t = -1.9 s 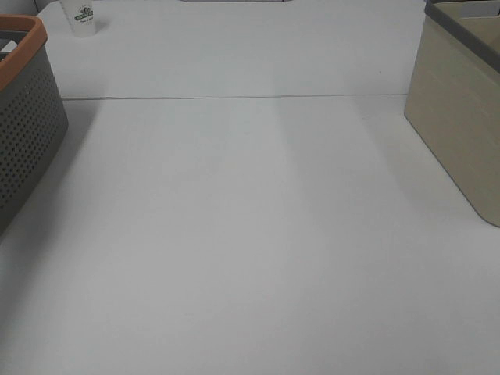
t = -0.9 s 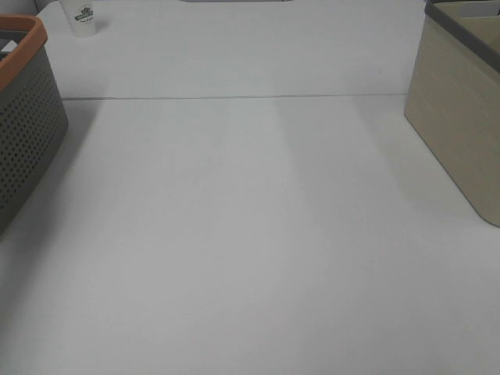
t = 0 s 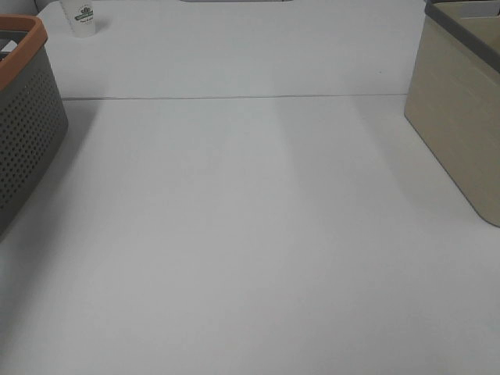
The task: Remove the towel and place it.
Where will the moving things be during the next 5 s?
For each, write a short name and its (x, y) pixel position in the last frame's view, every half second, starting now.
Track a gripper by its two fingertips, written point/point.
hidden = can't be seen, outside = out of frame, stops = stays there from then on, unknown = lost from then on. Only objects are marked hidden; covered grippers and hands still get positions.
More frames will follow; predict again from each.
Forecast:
dark grey towel: hidden hidden hidden (3, 28) (94, 28) (184, 54) (207, 80) (220, 94) (228, 103) stops
right gripper: outside outside outside outside outside outside outside outside (286, 169)/(318, 141) (237, 196)/(261, 172) (230, 191)/(246, 172)

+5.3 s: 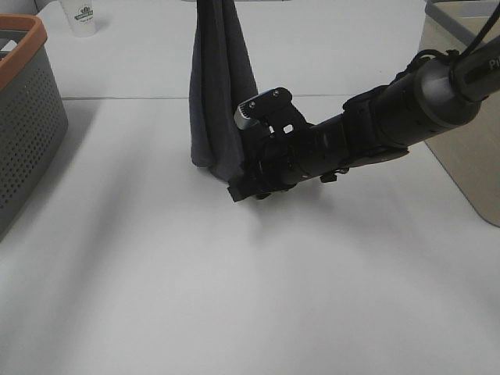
dark grey towel: (228, 103) (230, 96) (212, 75) (214, 67) (220, 62) (226, 57) (229, 52) (245, 82) (252, 141) (253, 174) (253, 187)
left gripper: outside outside outside outside outside outside outside (155, 36)/(152, 39) (164, 132)/(161, 137) (160, 210)/(156, 217) (163, 230)/(159, 238)
right gripper: (230, 190)/(241, 173) (236, 150)/(239, 143) (276, 115)/(278, 109) outside outside outside outside (345, 54)/(346, 48) (349, 144)/(350, 139) (351, 224)/(352, 217) (351, 239)/(352, 231)

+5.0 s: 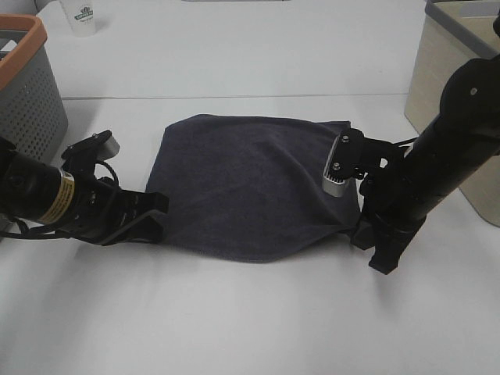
left gripper: (163, 230)/(159, 238) (180, 231)/(143, 246) (192, 195)/(139, 214) outside outside outside outside outside outside outside outside
right gripper: (351, 239)/(352, 231) (349, 257)/(355, 223) (346, 233)/(355, 189) outside outside outside outside outside outside outside outside

